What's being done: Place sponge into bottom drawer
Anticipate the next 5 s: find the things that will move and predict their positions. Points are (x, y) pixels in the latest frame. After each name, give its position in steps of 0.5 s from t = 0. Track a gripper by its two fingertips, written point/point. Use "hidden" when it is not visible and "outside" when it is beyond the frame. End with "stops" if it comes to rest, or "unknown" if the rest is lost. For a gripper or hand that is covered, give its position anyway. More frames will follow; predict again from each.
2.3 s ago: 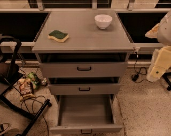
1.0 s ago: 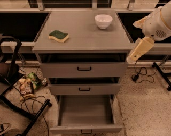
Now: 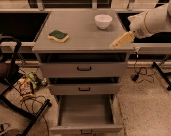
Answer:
robot gripper: (111, 47)/(128, 18) (100, 45)/(115, 17) (81, 42)/(91, 18) (69, 42)/(81, 19) (58, 41)/(72, 21) (56, 44)/(69, 25) (56, 46)/(69, 30) (57, 44)/(65, 34) (59, 41)/(64, 34) (60, 42)/(65, 34) (61, 42)/(66, 34)

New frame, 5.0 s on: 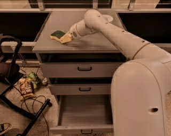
green and yellow sponge: (60, 36) (75, 38) (90, 40) (109, 61) (116, 74) (117, 82) (115, 87) (113, 90) (107, 100) (102, 106) (100, 109)
robot gripper: (61, 42)/(66, 34) (76, 45)/(82, 35) (91, 48)/(98, 35) (110, 71)/(118, 56) (117, 83)/(125, 70) (117, 91)/(125, 79) (116, 96)/(123, 86) (114, 99)/(120, 89) (108, 107)/(113, 98) (103, 113)/(108, 105) (102, 115)/(106, 107)

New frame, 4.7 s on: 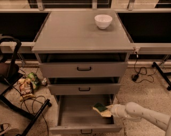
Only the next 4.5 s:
green and yellow sponge: (100, 108) (98, 110) (91, 113) (90, 112) (90, 112) (90, 112) (91, 114) stops
robot gripper: (101, 115)/(106, 107) (99, 116)/(104, 108) (93, 118)/(97, 110) (92, 118)/(96, 110) (91, 117)/(95, 110) (91, 118)/(96, 108) (91, 121)/(98, 105) (93, 122)/(100, 105) (100, 125)/(107, 104) (108, 127)/(113, 103)

